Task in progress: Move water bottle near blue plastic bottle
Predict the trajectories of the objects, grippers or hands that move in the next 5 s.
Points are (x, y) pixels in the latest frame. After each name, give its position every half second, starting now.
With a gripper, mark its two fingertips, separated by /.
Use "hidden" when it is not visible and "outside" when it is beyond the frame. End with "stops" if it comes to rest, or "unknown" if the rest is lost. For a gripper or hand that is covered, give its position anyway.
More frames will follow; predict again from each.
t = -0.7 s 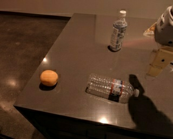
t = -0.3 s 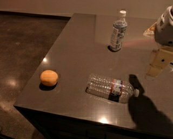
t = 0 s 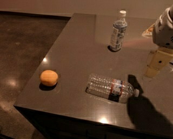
clear water bottle with red-edged label: (112, 87) (112, 87) (112, 87) (112, 87) (112, 87) (112, 85) (115, 77) (120, 64) (125, 48) (126, 45) (124, 50)
robot gripper: (147, 79)/(144, 35) (138, 85)/(136, 42) (131, 92)/(129, 50) (125, 98)/(123, 57) (123, 102)/(120, 61) (120, 98)/(119, 72) (122, 86)/(122, 70) (126, 72)/(126, 58) (130, 55)/(130, 43) (130, 52)/(131, 41) (129, 56)/(130, 45)

